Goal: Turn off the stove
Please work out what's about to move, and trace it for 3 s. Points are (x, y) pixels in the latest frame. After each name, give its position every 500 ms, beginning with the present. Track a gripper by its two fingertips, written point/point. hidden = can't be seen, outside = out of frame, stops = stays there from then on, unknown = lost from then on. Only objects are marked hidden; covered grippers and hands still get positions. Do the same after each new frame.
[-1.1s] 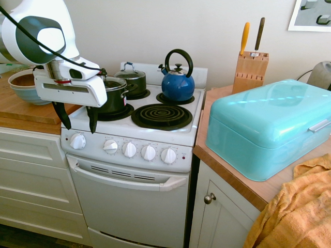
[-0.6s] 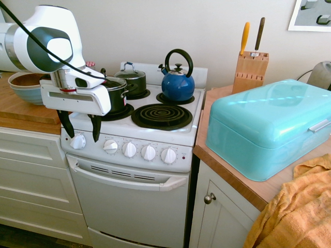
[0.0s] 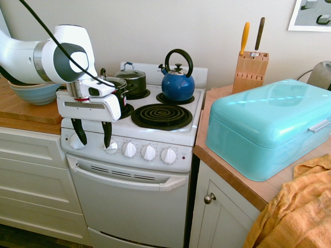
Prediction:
robot gripper: (85, 145)/(107, 148) (94, 146)/(111, 147) (99, 144)/(108, 145) (104, 144)/(109, 145) (108, 145)/(111, 145) (111, 146)/(113, 146) (111, 152)/(113, 152)

